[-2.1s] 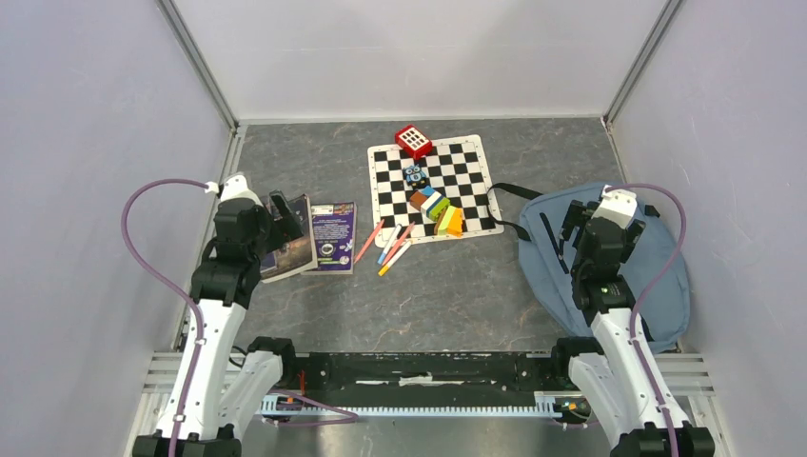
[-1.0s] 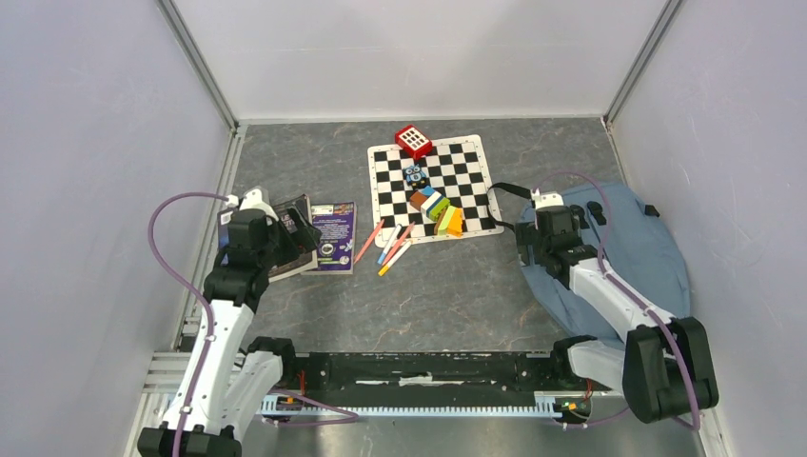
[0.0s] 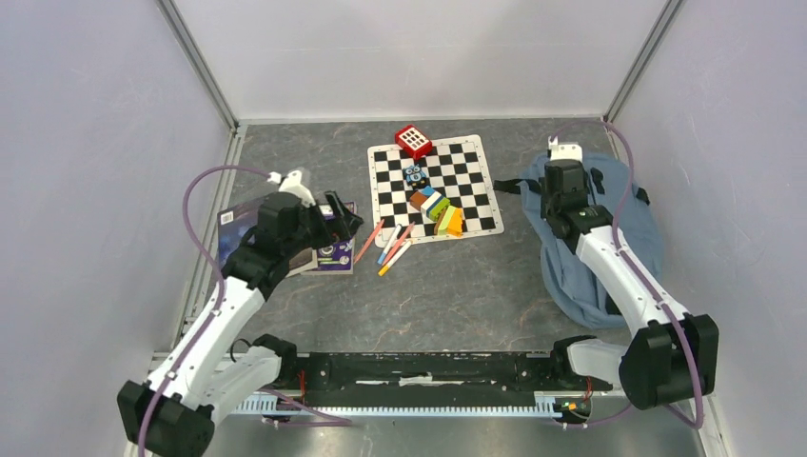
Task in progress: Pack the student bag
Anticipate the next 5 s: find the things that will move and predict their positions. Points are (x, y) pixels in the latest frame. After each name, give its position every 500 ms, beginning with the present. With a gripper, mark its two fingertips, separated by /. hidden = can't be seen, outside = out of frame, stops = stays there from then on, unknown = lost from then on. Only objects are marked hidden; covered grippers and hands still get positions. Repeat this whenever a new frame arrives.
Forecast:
blue backpack: (595, 237) (550, 196) (539, 193) (537, 191) (543, 198) (521, 178) (510, 171) (509, 166) (512, 154) (489, 167) (480, 189)
robot's left gripper: (332, 228)/(361, 220) (429, 204)/(459, 205) (488, 224)/(517, 232) (491, 232)/(520, 239) (524, 233)/(524, 233) (516, 179)/(516, 179) (508, 169)/(508, 169) (507, 165)/(507, 165) (496, 163)/(519, 152) (430, 117)/(462, 134) (476, 163)/(502, 200)
robot's right gripper: (557, 203)/(557, 203) (546, 159)/(546, 159) (532, 156)/(532, 156) (533, 156)/(533, 156) (538, 157)/(569, 161) (525, 180)/(569, 172) (505, 209)/(540, 188) (514, 220)/(549, 198) (552, 188)/(552, 188) (571, 139)/(572, 139) (560, 131)/(561, 131)

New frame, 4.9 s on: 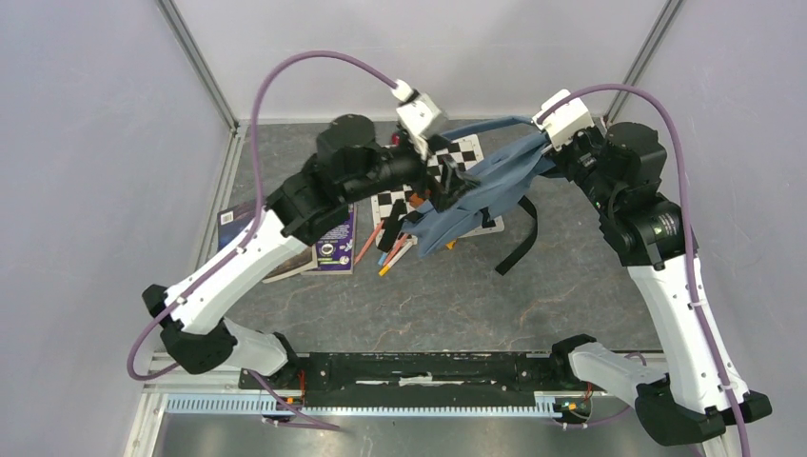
blue backpack: (480, 187) (479, 197) (482, 190) (483, 187) (482, 188) (506, 176) (499, 195) (488, 194) (489, 208) stops
robot's left gripper: (455, 146)/(482, 181) (483, 161)/(515, 195) (496, 170)/(496, 170) (485, 156)/(485, 156) (487, 161)/(487, 161) (506, 155)/(506, 155) (483, 186)/(483, 186) (457, 172)/(457, 172) (445, 178)/(445, 178) stops
robot's right gripper: (562, 132)/(562, 131) (556, 132)/(557, 132) (534, 139)/(581, 119) (540, 154)/(585, 140) (540, 138)/(571, 121) (577, 108)/(577, 108) (555, 145)/(562, 141) (523, 165)/(562, 153) (473, 198)/(494, 193) (460, 214)/(471, 211) (452, 215)/(461, 211)

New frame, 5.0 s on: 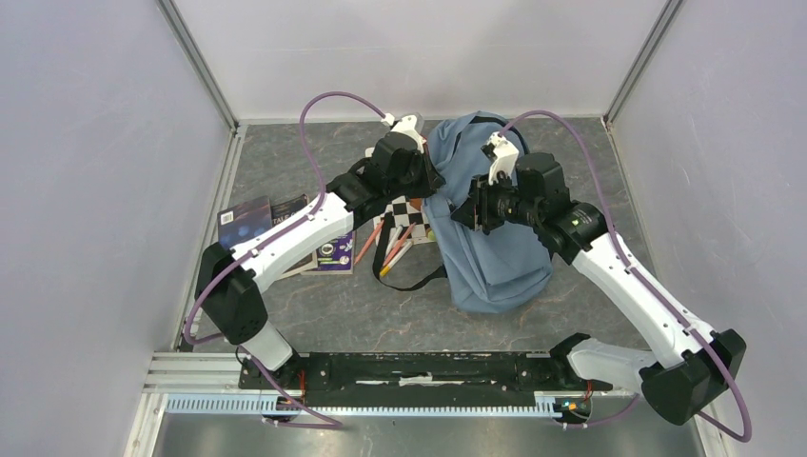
blue backpack: (489, 215) (491, 215) (492, 216) (497, 236) (504, 246) stops
robot's left gripper: (444, 182)/(444, 182) (445, 182)/(445, 182) (447, 182)/(447, 182) (417, 198)/(450, 201) (400, 237)/(430, 243) (408, 237)/(437, 243) (414, 245)/(435, 250) (422, 254)/(439, 258) (423, 258)/(439, 261) (430, 265)/(447, 268) (440, 271)/(443, 272)
robot's right gripper: (452, 215)/(461, 212) (459, 217)/(467, 213) (460, 209)/(461, 209) (461, 217)/(461, 217) (451, 235)/(453, 235) (445, 240)/(454, 236) (438, 239)/(455, 234) (441, 235)/(451, 233) (447, 235)/(450, 234) (448, 233)/(448, 233) (444, 228)/(444, 228)

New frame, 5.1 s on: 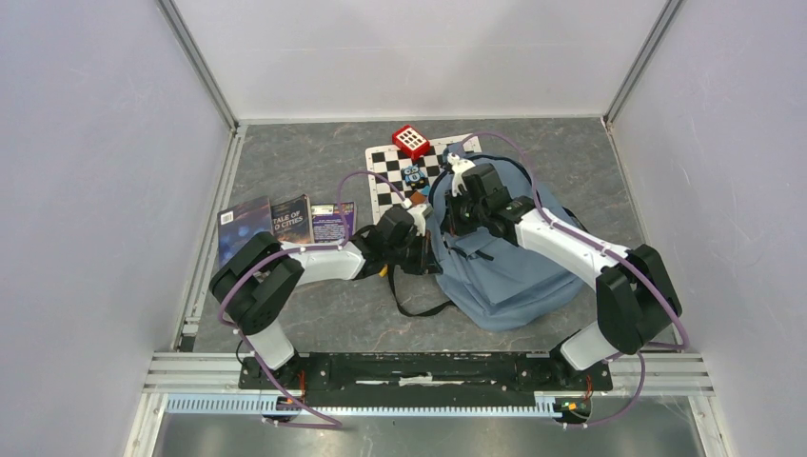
blue backpack: (506, 247) (506, 247) (504, 248) (502, 249) (501, 250) (502, 254) (497, 264) (491, 273) stops
robot's left gripper: (441, 271)/(441, 271) (440, 272)/(440, 272) (434, 269)/(440, 270) (411, 226)/(440, 227) (438, 208)/(444, 208) (442, 215)/(442, 215) (430, 240)/(430, 240) (417, 261)/(417, 261) (410, 229)/(432, 233) (420, 216)/(442, 218) (427, 218)/(435, 220)
robot's right gripper: (443, 226)/(443, 226) (436, 193)/(436, 193) (439, 178)/(439, 178) (442, 185)/(442, 185) (444, 189)/(444, 189) (452, 187)/(452, 187) (451, 183)/(451, 183) (454, 187)/(454, 187) (451, 193)/(451, 193) (452, 199)/(452, 199) (452, 199)/(452, 199)

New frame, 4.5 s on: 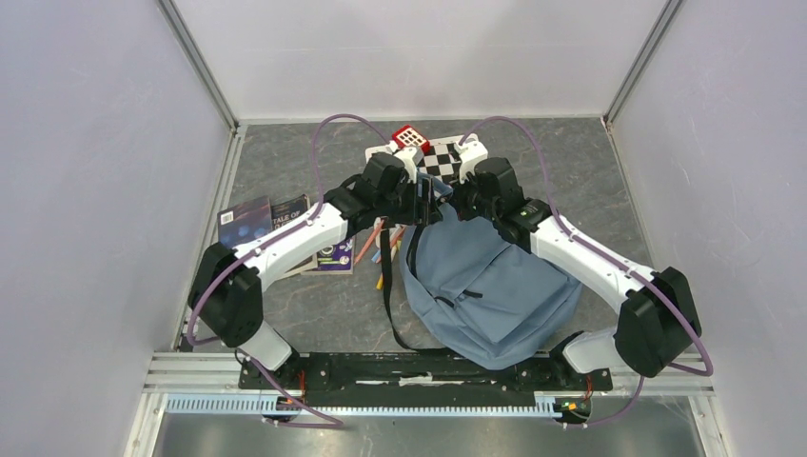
blue backpack: (488, 276) (488, 278) (488, 279) (484, 281) (477, 284) (472, 286) (472, 286) (469, 288) (466, 290) (465, 287) (468, 274)
robot's left gripper: (420, 216)/(442, 218) (427, 218)/(435, 220) (431, 225)/(431, 225) (415, 238)/(415, 238) (400, 249)/(410, 252) (411, 213)/(438, 219) (428, 220)/(428, 220) (421, 226)/(421, 226) (421, 222)/(421, 222) (425, 212)/(425, 212) (432, 201)/(432, 201)
robot's right gripper: (452, 199)/(452, 199) (452, 199)/(452, 199) (463, 198)/(463, 198) (466, 189)/(466, 189) (461, 195)/(461, 195) (457, 206)/(457, 206) (465, 207)/(465, 207) (481, 207)/(481, 207) (486, 220)/(486, 220) (488, 220)/(488, 220) (501, 190)/(501, 190)

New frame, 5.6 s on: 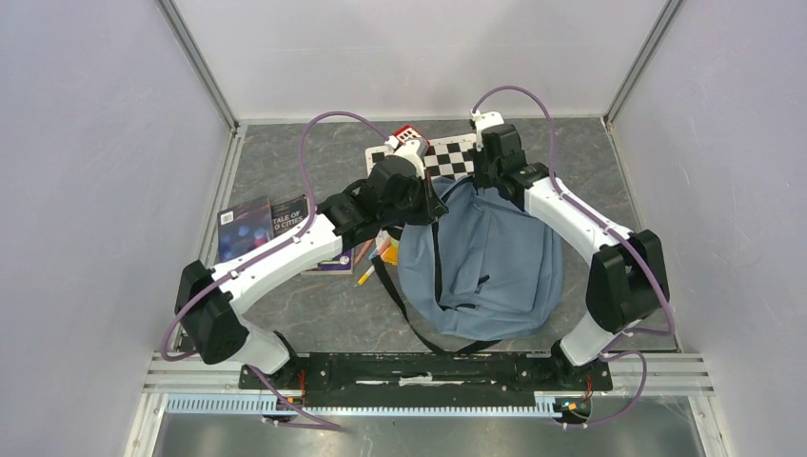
blue backpack: (480, 261) (479, 267) (480, 285) (478, 287) (478, 287) (478, 287) (478, 287) (477, 287) (475, 285) (473, 278) (473, 263)
robot's left gripper: (447, 210)/(447, 210) (430, 223)/(430, 223) (424, 230)/(424, 230) (415, 233)/(415, 233) (386, 234)/(416, 230) (390, 243)/(405, 242) (395, 246)/(395, 246) (394, 248)/(394, 248) (394, 250)/(394, 250) (390, 246)/(390, 246) (382, 244)/(382, 244)
robot's right gripper: (484, 171)/(484, 171) (476, 194)/(476, 194) (484, 222)/(484, 222) (489, 223)/(489, 223) (467, 212)/(499, 205) (444, 231)/(471, 229) (412, 247)/(438, 244) (402, 241)/(427, 240) (406, 242)/(419, 241) (430, 220)/(432, 219) (492, 204)/(493, 204)

